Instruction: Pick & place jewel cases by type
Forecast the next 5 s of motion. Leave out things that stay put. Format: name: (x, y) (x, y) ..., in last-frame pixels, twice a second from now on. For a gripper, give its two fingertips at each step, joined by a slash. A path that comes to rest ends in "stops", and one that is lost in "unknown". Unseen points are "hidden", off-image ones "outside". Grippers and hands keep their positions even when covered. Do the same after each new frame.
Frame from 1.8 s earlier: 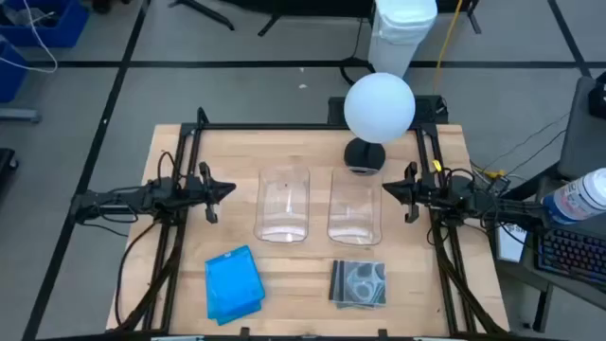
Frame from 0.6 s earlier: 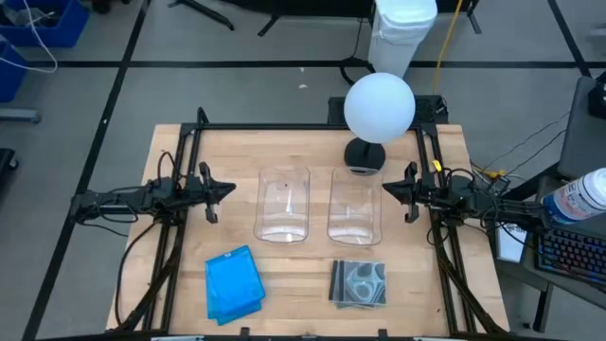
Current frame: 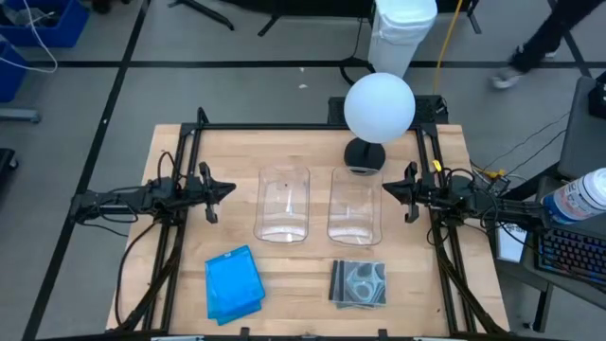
robot's right gripper: (381, 187)/(381, 187) (381, 187)/(381, 187) (381, 187)/(381, 187) (381, 187)/(381, 187) (381, 186)/(381, 186) (387, 180)/(387, 180) (377, 205)/(377, 198) (365, 261)/(365, 255) (362, 310)/(362, 306) (366, 313)/(363, 303) (387, 309)/(381, 297)

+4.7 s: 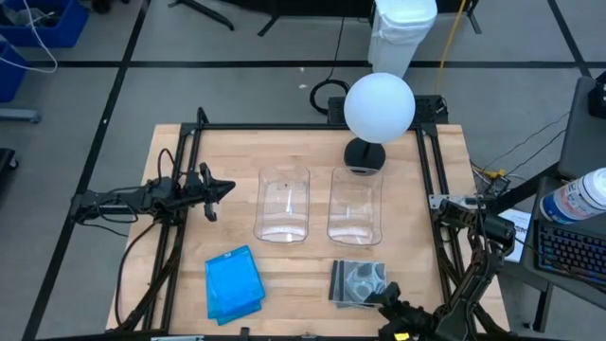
robot's right gripper: (378, 309)/(373, 298) (388, 306)/(383, 294) (394, 300)/(391, 288) (400, 288)/(406, 276) (391, 281)/(396, 273) (386, 283)/(392, 278) (382, 281)/(388, 277) (379, 282)/(384, 277) (380, 279)/(383, 276) stops

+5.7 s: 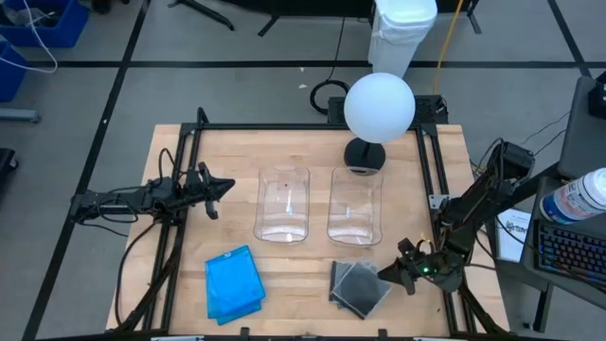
black CD jewel case: (353, 283) (353, 283) (353, 283) (353, 283) (353, 283) (353, 283) (353, 282) (354, 279) (355, 269) stops
robot's left gripper: (236, 180)/(237, 182) (241, 204)/(241, 205) (258, 221)/(258, 223) (305, 259)/(303, 270) (335, 277)/(330, 298) (346, 266)/(344, 284) (348, 268)/(346, 285) (348, 271)/(346, 285) (347, 278)/(346, 280) stops

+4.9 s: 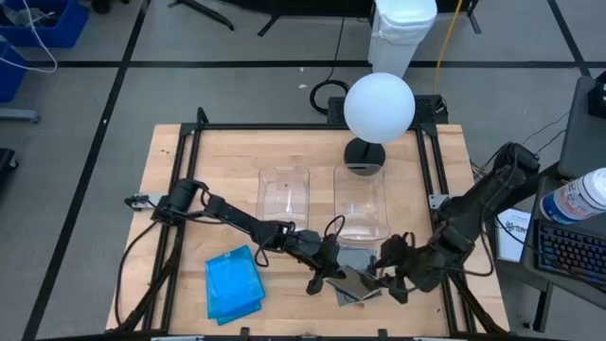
black CD jewel case: (353, 283) (353, 283) (353, 283) (350, 283) (346, 272) (350, 237) (361, 197) (361, 194) (360, 197) (357, 204) (354, 211)
robot's left gripper: (347, 277)/(346, 278) (347, 276)/(347, 277) (347, 277)/(346, 281) (337, 272)/(334, 278) (327, 261)/(319, 281) (281, 245)/(279, 255) (268, 236)/(268, 237) (268, 236)/(268, 239) (268, 237)/(268, 239) (268, 243)/(267, 246) (268, 243)/(267, 246)
robot's right gripper: (372, 285)/(373, 270) (367, 286)/(369, 274) (367, 282)/(367, 281) (362, 282)/(362, 281) (363, 282)/(363, 281) (364, 235)/(364, 235) (376, 202)/(376, 201) (374, 203)/(374, 203) (362, 205)/(363, 205) (356, 215)/(357, 215) (358, 216)/(364, 214)

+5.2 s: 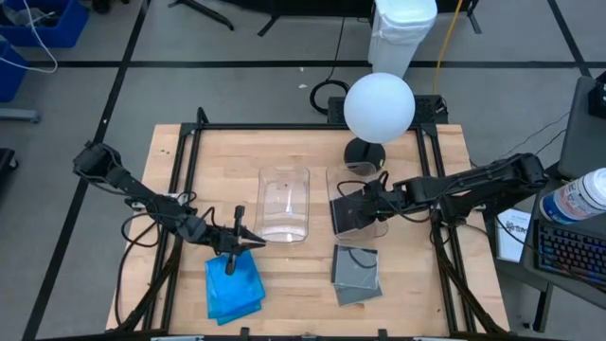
robot's left gripper: (268, 243)/(267, 246) (268, 243)/(267, 246) (268, 243)/(267, 246) (268, 243)/(267, 245) (268, 236)/(268, 239) (259, 242)/(259, 245) (250, 269)/(250, 271) (238, 279)/(239, 281) (234, 284)/(235, 287) (232, 273)/(232, 275) (237, 250)/(238, 263)
robot's right gripper: (357, 216)/(364, 213) (360, 220)/(368, 215) (367, 220)/(375, 214) (364, 217)/(364, 216) (342, 268)/(342, 268) (317, 295)/(317, 295) (304, 286)/(304, 286) (280, 296)/(278, 290) (271, 294)/(267, 284) stops

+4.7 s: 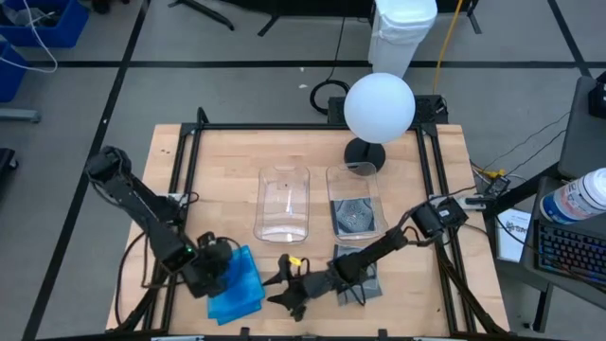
robot's left gripper: (230, 266)/(231, 269) (232, 236)/(236, 254) (240, 232)/(242, 250) (217, 239)/(219, 256) (210, 265)/(211, 272) (214, 282)/(214, 283) (208, 294)/(208, 294) (211, 292)/(211, 292) (215, 290)/(215, 290) (217, 288)/(217, 289) (222, 284)/(222, 285)
robot's right gripper: (266, 300)/(262, 286) (269, 296)/(265, 283) (266, 290)/(263, 277) (266, 285)/(263, 271) (268, 286)/(264, 274) (270, 292)/(264, 282) (269, 291)/(263, 281) (269, 296)/(262, 286) (265, 289)/(264, 277) (265, 280)/(268, 274) (267, 279)/(270, 272)

